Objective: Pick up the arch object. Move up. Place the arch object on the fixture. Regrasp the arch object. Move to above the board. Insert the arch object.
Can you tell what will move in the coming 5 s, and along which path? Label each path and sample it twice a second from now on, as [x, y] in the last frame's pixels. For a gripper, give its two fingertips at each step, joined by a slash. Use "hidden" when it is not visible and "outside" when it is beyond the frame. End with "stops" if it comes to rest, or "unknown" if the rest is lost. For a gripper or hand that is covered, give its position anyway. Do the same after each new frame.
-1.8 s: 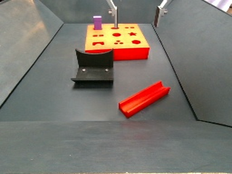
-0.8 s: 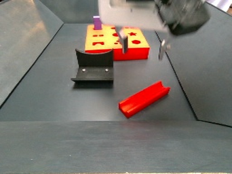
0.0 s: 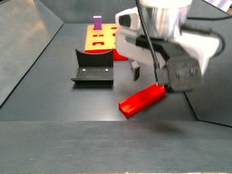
red arch piece: [144, 99] [144, 99] [144, 99] [143, 99] [142, 98] [142, 95] [143, 86] [144, 77] [146, 66] [149, 50] [144, 32]
gripper: [137, 81]/[164, 93] [139, 84]/[164, 97] [143, 85]/[167, 98] [149, 88]/[160, 93] [148, 86]/[158, 92] [148, 84]/[159, 89] [150, 75]/[161, 80] [151, 65]/[163, 71] [153, 55]/[166, 61] [157, 41]/[171, 47] [151, 23]/[166, 28]

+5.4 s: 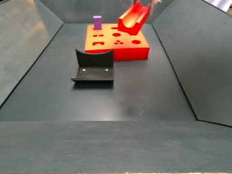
red arch piece: [134, 18] [125, 9] [113, 17] [104, 23] [99, 24] [96, 25] [97, 32] [96, 48] [95, 55] stops
gripper: [132, 10]/[147, 13] [118, 6]/[132, 7] [107, 7]/[120, 9] [97, 12]/[110, 14] [89, 11]/[102, 12] [89, 10]/[102, 9] [90, 17]/[103, 17] [91, 37]/[102, 37] [82, 34]/[108, 35] [79, 14]/[107, 14] outside

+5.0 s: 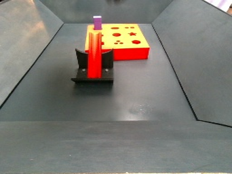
red arch piece: [95, 55] [95, 55] [95, 55] [95, 55] [95, 55] [95, 55] [95, 55] [95, 55] [95, 55] [94, 55] [90, 40]
gripper: outside outside outside outside outside outside outside [77, 7]/[107, 5] [79, 30]/[106, 29] [87, 46]/[102, 45] [84, 31]/[96, 32]

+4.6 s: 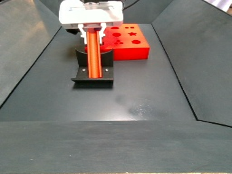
red arch piece: [94, 54] [88, 36] [83, 21] [78, 6] hidden hidden hidden hidden hidden [103, 11] [97, 21]
gripper: [89, 46]/[100, 45] [83, 26]/[96, 27] outside/[92, 1] outside outside outside outside outside outside outside [88, 6]/[100, 6]

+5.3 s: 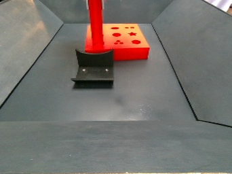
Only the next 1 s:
gripper: [89, 9]/[101, 9] [88, 10]/[100, 11] [94, 10]/[105, 11]

